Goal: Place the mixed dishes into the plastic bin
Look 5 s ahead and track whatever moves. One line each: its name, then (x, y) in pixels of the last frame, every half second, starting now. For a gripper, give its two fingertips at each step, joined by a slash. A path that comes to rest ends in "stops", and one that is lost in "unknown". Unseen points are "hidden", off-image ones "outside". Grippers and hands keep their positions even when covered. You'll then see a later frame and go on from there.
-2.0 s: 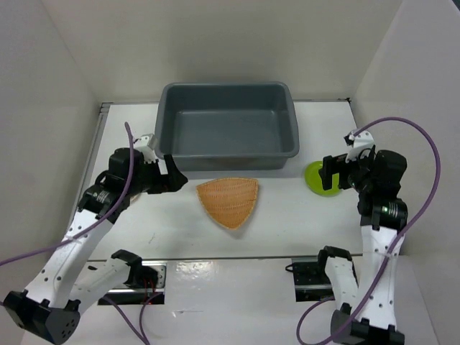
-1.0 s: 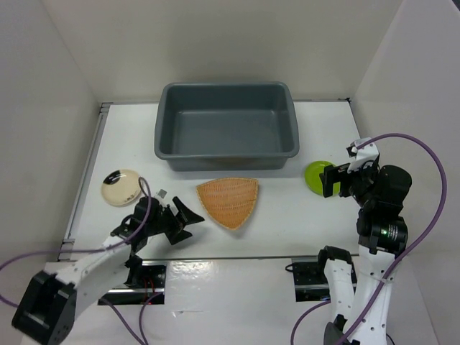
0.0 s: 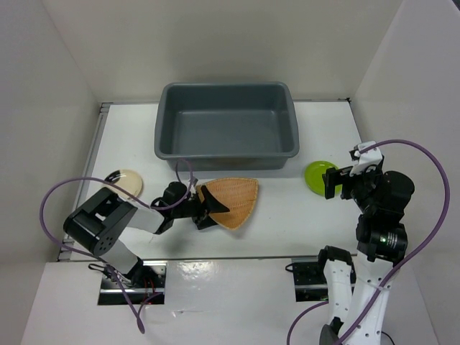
fan-shaped woven tray: (228, 202) (236, 207) (243, 144) (248, 115) (263, 111) (269, 119) (260, 125) (254, 130) stops
robot's left gripper: (219, 221)/(228, 210) (226, 221)/(227, 220) (228, 170)/(229, 170) (235, 123)/(236, 123) (249, 114)/(250, 114) (256, 131)/(256, 130) (241, 132)/(241, 132) (240, 145)/(245, 140) (221, 137)/(238, 126) (120, 98)/(140, 78) (116, 194)/(122, 171)

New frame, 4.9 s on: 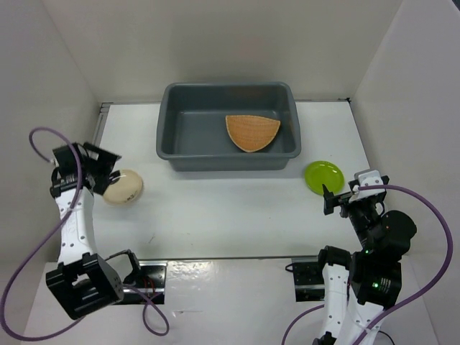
cream plate with black patch: (121, 188) (121, 188) (121, 188) (123, 173) (129, 170) (136, 114) (185, 78) (228, 102) (254, 123) (254, 133) (253, 132)
robot's left gripper: (110, 179)/(120, 156) (120, 200)/(118, 176) (123, 207)/(121, 184) (132, 192)/(130, 173) (132, 183)/(132, 183) (115, 139)/(115, 139) (190, 95)/(190, 95) (229, 120)/(229, 120) (242, 132)/(242, 132) (237, 142)/(245, 135) (211, 100)/(235, 90)
robot's right gripper: (324, 183)/(358, 173) (324, 183)/(358, 173) (324, 183)/(358, 173) (325, 183)/(358, 173) (325, 183)/(359, 173) (325, 183)/(359, 173) (326, 182)/(360, 173) (326, 182)/(360, 173) (326, 184)/(360, 175) (326, 185)/(360, 176) (327, 172)/(357, 166)

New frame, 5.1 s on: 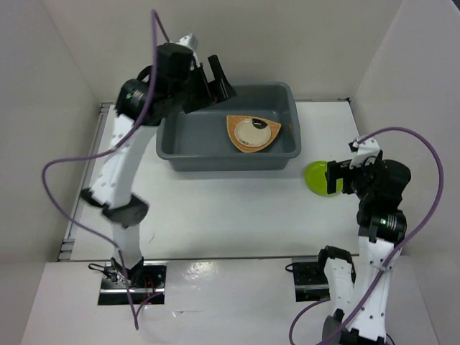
green plate: (324, 178) (324, 178) (324, 178) (324, 178) (325, 178) (332, 180) (338, 150) (336, 126) hidden hidden hidden
robot's left gripper: (207, 105)/(233, 96) (146, 174)/(173, 170) (128, 182)/(154, 182) (123, 183)/(150, 181) (119, 183)/(146, 181) stops
robot's right gripper: (326, 172)/(355, 165) (323, 198)/(346, 184) (322, 209)/(338, 193) (316, 201)/(328, 186) (318, 195)/(325, 188) (321, 191)/(321, 191) (329, 150)/(329, 150) (312, 119)/(312, 119) (259, 138)/(259, 138) (247, 142)/(247, 142) (245, 146)/(249, 131)

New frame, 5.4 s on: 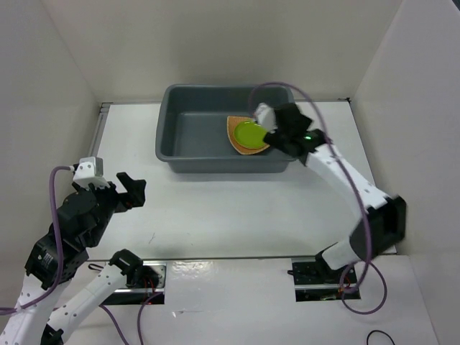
robot's right gripper: (290, 141)/(303, 121) (352, 174)/(379, 163) (354, 199)/(378, 194) (353, 212)/(375, 209) (366, 207)/(366, 207) (310, 98)/(311, 97) (221, 101)/(221, 100) (206, 138)/(206, 137) (214, 150)/(216, 137) (217, 112)/(231, 89) (320, 151)/(344, 131)

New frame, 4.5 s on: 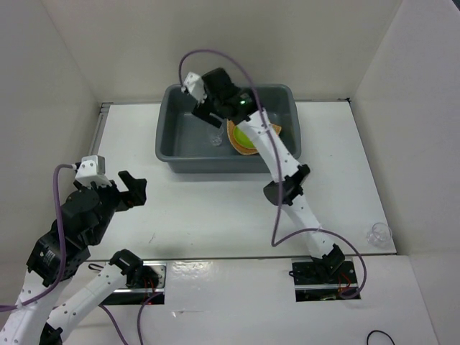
robot's right gripper: (215, 117)/(227, 94) (312, 146)/(335, 126) (363, 221)/(394, 213) (360, 219)/(388, 207) (386, 227)/(414, 226) (368, 234)/(395, 226) (364, 236)/(385, 227) (364, 239)/(371, 236) (355, 148)/(355, 148) (237, 122)/(237, 122) (209, 142)/(209, 142)

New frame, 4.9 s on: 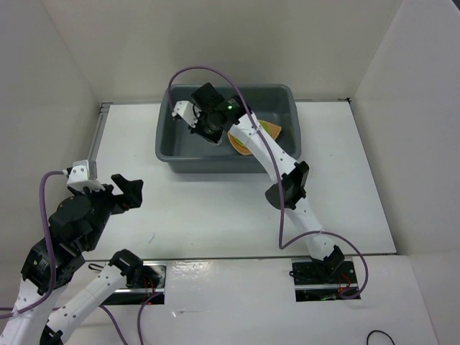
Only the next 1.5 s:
robot's right gripper: (209, 139)/(209, 139) (211, 155)/(211, 155) (213, 154)/(216, 144) (236, 121)/(252, 98)

